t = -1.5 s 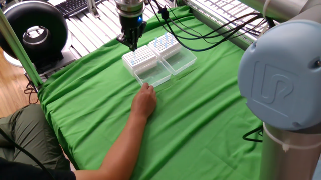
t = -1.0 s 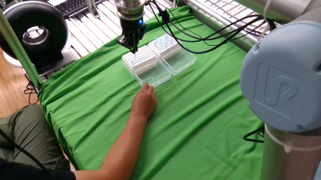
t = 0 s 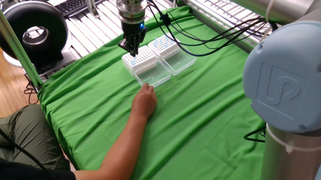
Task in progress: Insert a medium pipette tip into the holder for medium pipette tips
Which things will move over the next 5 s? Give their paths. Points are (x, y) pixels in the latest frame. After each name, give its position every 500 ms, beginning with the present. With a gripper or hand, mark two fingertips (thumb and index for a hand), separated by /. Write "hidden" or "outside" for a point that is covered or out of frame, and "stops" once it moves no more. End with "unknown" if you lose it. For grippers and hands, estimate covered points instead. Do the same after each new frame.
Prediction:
white pipette tip box with clear lid: (146, 67) (145, 68) (144, 69) (142, 69) (136, 72) (132, 73) stops
blue pipette tip: (135, 60) (134, 61) (133, 63) (131, 64) (124, 67) (120, 69) stops
human hand: (141, 89)/(146, 84) (141, 89)/(145, 84) (140, 89)/(144, 84) (142, 87)/(147, 82) (156, 76)/(162, 71) (164, 69)/(170, 65) (166, 71)/(171, 68) (168, 74)/(174, 70) (167, 74)/(173, 70) stops
gripper: (132, 56)/(136, 53) (133, 59)/(137, 55) (140, 55)/(144, 51) (149, 50)/(152, 46) (151, 49)/(154, 44) (152, 47)/(155, 43) (152, 47)/(155, 42) (152, 46)/(155, 41) (151, 46)/(154, 42) stops

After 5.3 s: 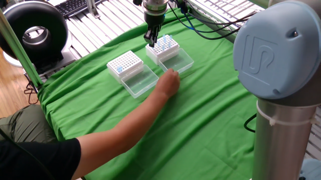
blue pipette tip: (153, 47) (153, 47) (153, 47) (153, 47) (153, 47) (153, 47) (153, 44) (153, 41) (153, 37) (146, 42) (136, 48)
human hand: (165, 73)/(171, 69) (166, 73)/(175, 66) (136, 86)/(143, 81) (128, 90)/(135, 85) (128, 91)/(133, 85) (127, 91)/(132, 86) (128, 91)/(133, 86) (129, 91)/(134, 86) stops
gripper: (151, 47)/(154, 43) (150, 47)/(153, 43) (149, 47)/(152, 43) (148, 47)/(151, 44) (150, 47)/(152, 44) (151, 46)/(151, 46) (152, 44)/(152, 44) (154, 38)/(154, 38) (152, 33)/(152, 33) (139, 37)/(139, 37) (128, 45)/(128, 45)

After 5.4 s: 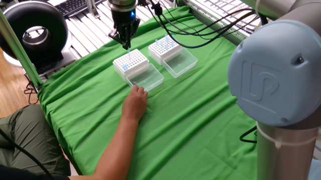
blue pipette tip: (129, 53) (128, 55) (128, 57) (127, 58) (127, 63) (127, 65) stops
human hand: (131, 91)/(136, 85) (131, 90)/(135, 85) (131, 90)/(135, 85) (130, 90)/(134, 85) (130, 90)/(134, 85) (130, 90)/(134, 85) (130, 90)/(135, 84) (133, 87)/(138, 82) (149, 77)/(155, 72) (164, 66)/(171, 62) (164, 66)/(171, 62)
gripper: (126, 48)/(126, 48) (125, 51)/(125, 51) (124, 52)/(124, 52) (125, 54)/(125, 54) (124, 57)/(127, 54) (124, 59)/(129, 55) (134, 54)/(138, 50) (145, 48)/(148, 44) (151, 45)/(153, 40) (154, 44)/(156, 39) (153, 46)/(155, 41)

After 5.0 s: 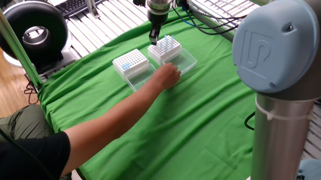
blue pipette tip: (156, 44) (156, 46) (157, 45) (158, 44) (155, 41) (144, 44) (136, 50) (130, 54) (131, 54) (131, 56) (131, 58)
human hand: (164, 66)/(171, 62) (146, 78)/(153, 73) (139, 85)/(145, 81) (133, 93)/(137, 88) (133, 93)/(137, 88) (133, 93)/(138, 88) (134, 93)/(139, 88) (135, 93)/(140, 87) (134, 92)/(139, 87) stops
gripper: (153, 46)/(155, 41) (155, 47)/(155, 45) (156, 45)/(156, 44) (156, 41)/(157, 40) (155, 36)/(155, 35) (144, 39)/(144, 39) (134, 46)/(135, 45) (130, 49)/(130, 48) (129, 49)/(129, 49) (129, 51)/(130, 51) (130, 53)/(130, 53)

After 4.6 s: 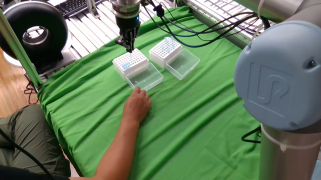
white pipette tip box with clear lid: (137, 71) (137, 71) (137, 71) (137, 71) (137, 71) (137, 71) (137, 71) (136, 71) (132, 73) (131, 76) (135, 76)
blue pipette tip: (125, 66) (125, 66) (125, 66) (125, 66) (125, 66) (125, 66) (125, 66) (124, 66) (119, 68) (119, 72) (124, 73)
blue pipette tip: (127, 65) (127, 65) (127, 65) (127, 65) (127, 65) (127, 65) (127, 65) (127, 65) (122, 67) (121, 71) (126, 71)
blue pipette tip: (131, 57) (131, 58) (131, 60) (131, 60) (131, 61) (131, 63) (130, 64) (129, 64) (124, 67) (124, 70) (129, 71)
human hand: (133, 91)/(137, 87) (133, 91)/(137, 87) (133, 91)/(137, 87) (133, 91)/(137, 87) (133, 91)/(137, 87) (133, 91)/(137, 87) (132, 92)/(137, 87) (130, 93)/(136, 87) (123, 93)/(133, 90) (125, 91)/(135, 92) (130, 91)/(140, 93)
gripper: (130, 52)/(130, 51) (130, 53)/(130, 53) (130, 54)/(130, 54) (130, 55)/(130, 55) (129, 57)/(131, 54) (128, 60)/(131, 56) (134, 58)/(137, 53) (147, 53)/(150, 48) (158, 49)/(160, 43) stops

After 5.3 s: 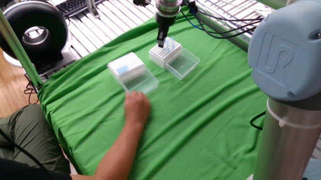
white pipette tip box with clear lid: (132, 75) (128, 58) (134, 57) stops
blue pipette tip: (120, 69) (117, 51) (122, 49) stops
blue pipette tip: (123, 69) (119, 51) (125, 48) stops
blue pipette tip: (125, 68) (122, 51) (127, 48) stops
blue pipette tip: (162, 48) (162, 48) (162, 48) (164, 48) (163, 44) (156, 38) (145, 37) (134, 40) (129, 40) stops
human hand: (127, 92)/(134, 91) (116, 76)/(121, 72) (121, 75)/(126, 70) (122, 76)/(128, 71) stops
gripper: (160, 48)/(162, 43) (160, 48)/(162, 44) (160, 48)/(161, 46) (161, 47)/(161, 45) (161, 41)/(161, 40) (155, 34)/(155, 33) (142, 33)/(143, 32) (132, 36)/(132, 35) (126, 36)/(127, 36) stops

